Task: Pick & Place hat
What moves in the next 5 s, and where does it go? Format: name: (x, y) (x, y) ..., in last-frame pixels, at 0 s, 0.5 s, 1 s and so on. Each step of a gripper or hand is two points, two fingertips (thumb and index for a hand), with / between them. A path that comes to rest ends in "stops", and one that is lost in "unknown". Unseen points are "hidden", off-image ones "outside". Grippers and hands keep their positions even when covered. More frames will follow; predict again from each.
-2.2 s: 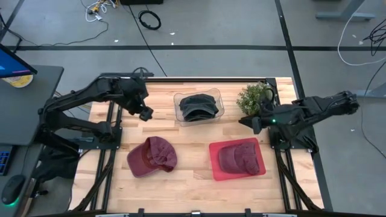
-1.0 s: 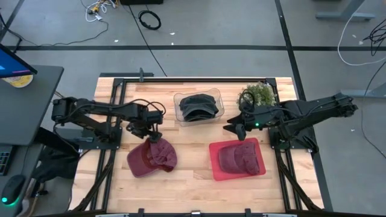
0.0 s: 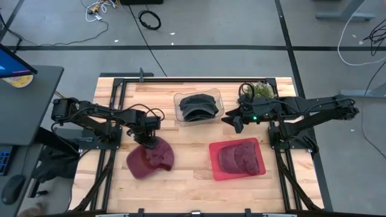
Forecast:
maroon baseball cap: (151, 157) (152, 145) (165, 87) (169, 71) (185, 75) (188, 73) (189, 74) (191, 75) (191, 76) (201, 86) (226, 120)
robot's left gripper: (145, 146)/(148, 148) (147, 136)/(147, 136) (150, 82)/(150, 82) (154, 59)/(154, 60) (175, 64)/(175, 64) (173, 64)/(174, 64) (174, 64)/(175, 64) (179, 73)/(179, 74) (185, 83)/(186, 85) (171, 92)/(173, 97) (161, 83)/(164, 88)
robot's right gripper: (221, 120)/(225, 114) (221, 120)/(225, 115) (219, 113)/(222, 109) (214, 87)/(212, 92) (196, 77)/(191, 88) (202, 63)/(194, 75) (200, 64)/(193, 76) (205, 54)/(198, 65) (200, 64)/(200, 64) (207, 68)/(206, 69) (229, 112)/(228, 112)

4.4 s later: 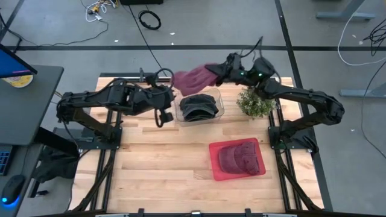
maroon baseball cap: (195, 79) (221, 113) (240, 141) (238, 152) (235, 157) stops
robot's left gripper: (174, 91)/(175, 95) (161, 84)/(164, 89) (164, 81)/(167, 86) (164, 81)/(168, 85) (164, 81)/(168, 85) (164, 81)/(168, 85) (164, 81)/(168, 85) (167, 82)/(170, 87) (167, 83)/(170, 88) (171, 90)/(173, 95) (182, 111)/(182, 111)
robot's right gripper: (204, 67)/(204, 67) (223, 103)/(223, 103) (242, 138)/(242, 138) (237, 155)/(237, 155) (231, 159)/(231, 159) (232, 160)/(232, 159) (237, 154)/(238, 154) (240, 160)/(242, 158) (246, 157)/(251, 153) (257, 149)/(261, 148) (253, 140)/(256, 139)

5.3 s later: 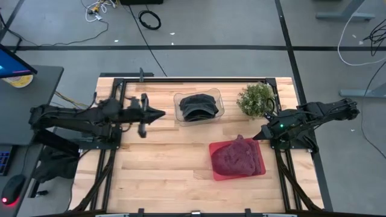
robot's left gripper: (167, 113)/(167, 113) (149, 117)/(149, 117) (144, 118)/(144, 118) (150, 121)/(150, 121) (152, 125)/(152, 125) stops
robot's right gripper: (253, 140)/(256, 139) (253, 140)/(256, 139) (253, 140)/(256, 139) (253, 140)/(256, 139) (253, 140)/(256, 139) (258, 133)/(258, 133) (255, 109)/(255, 109) (261, 109)/(261, 109) (258, 111)/(258, 111) (253, 114)/(253, 114) (247, 116)/(247, 116)

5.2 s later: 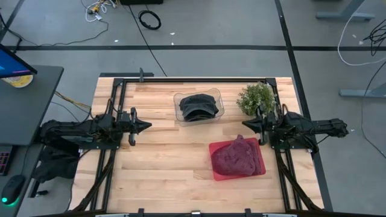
human hand: outside outside outside outside outside (1, 189)/(16, 176) (0, 188)/(13, 176) (0, 186)/(8, 175) (0, 186)/(5, 175) (0, 186)/(6, 174) (0, 184)/(9, 173)

